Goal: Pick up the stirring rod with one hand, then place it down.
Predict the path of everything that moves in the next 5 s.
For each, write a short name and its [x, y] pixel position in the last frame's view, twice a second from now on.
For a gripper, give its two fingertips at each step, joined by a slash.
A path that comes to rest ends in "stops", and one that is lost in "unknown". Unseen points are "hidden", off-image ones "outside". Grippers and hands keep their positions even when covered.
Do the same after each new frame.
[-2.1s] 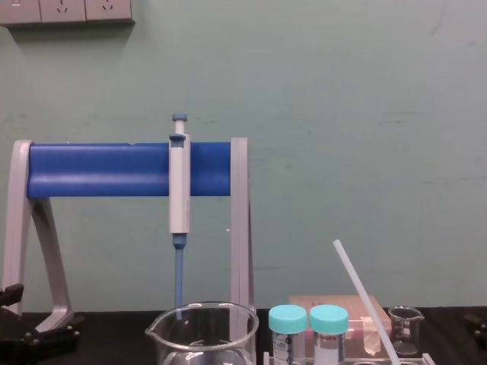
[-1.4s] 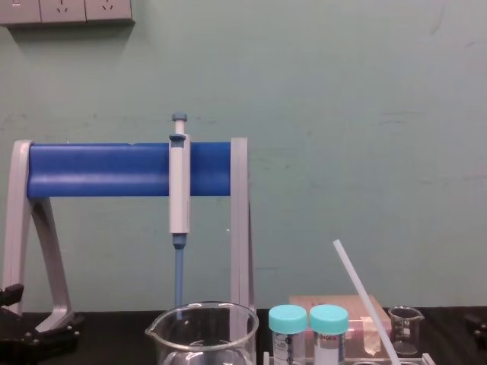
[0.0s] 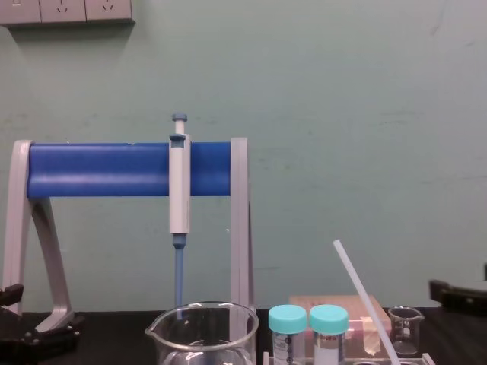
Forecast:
white stirring rod: [386, 343] [386, 343] [386, 343] [386, 343] [386, 343] [387, 343] [394, 342] [399, 339] [398, 323] [402, 286] [415, 243]
right black gripper: [434, 290]/[485, 272] [368, 255]/[419, 242] [340, 272]/[390, 255] [328, 279]/[378, 261] [327, 283]/[376, 265] [332, 281]/[372, 266] [344, 277]/[362, 269] [352, 272]/[359, 269] [356, 254]/[363, 250] [366, 215]/[374, 211] [381, 173]/[390, 170]

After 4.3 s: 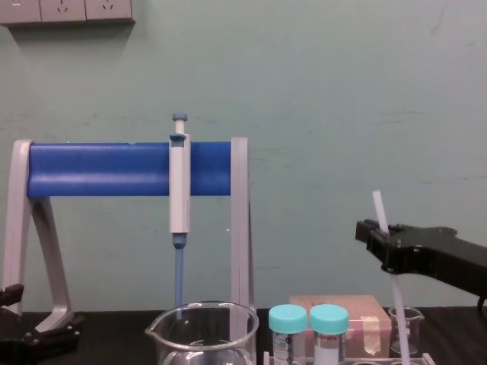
white stirring rod: [396, 303] [410, 260] [423, 217] [433, 183] [434, 186] [434, 189] [435, 191] [435, 190] [434, 196] [429, 227] [416, 253]
right black gripper: [360, 231]/[368, 228] [375, 190]/[384, 186] [390, 148]/[400, 144] [402, 115]/[412, 111] [401, 118]/[412, 114] [401, 120]/[411, 116] [400, 121]/[411, 118] [401, 120]/[412, 116] [400, 127]/[411, 123] [395, 156]/[405, 153] [382, 181]/[393, 178]

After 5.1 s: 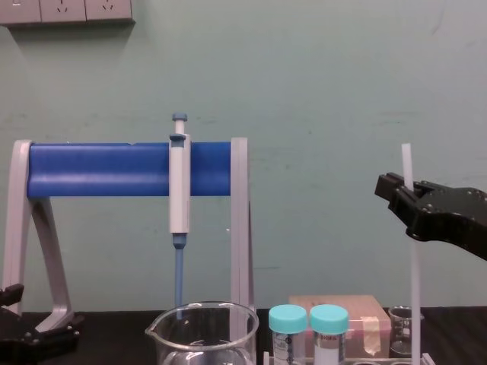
white stirring rod: [414, 259] [405, 280] [397, 302] [392, 318] [393, 323] [394, 329] [393, 334] [391, 338] [390, 343] stops
right black gripper: [380, 186]/[390, 182] [370, 208]/[380, 204] [361, 229]/[370, 225] [353, 245]/[364, 240] [348, 252]/[363, 246] [343, 259]/[362, 252] [363, 252]/[394, 244] [389, 241]/[434, 234] [415, 230]/[474, 223] [432, 262]/[485, 257] [435, 268]/[485, 263]

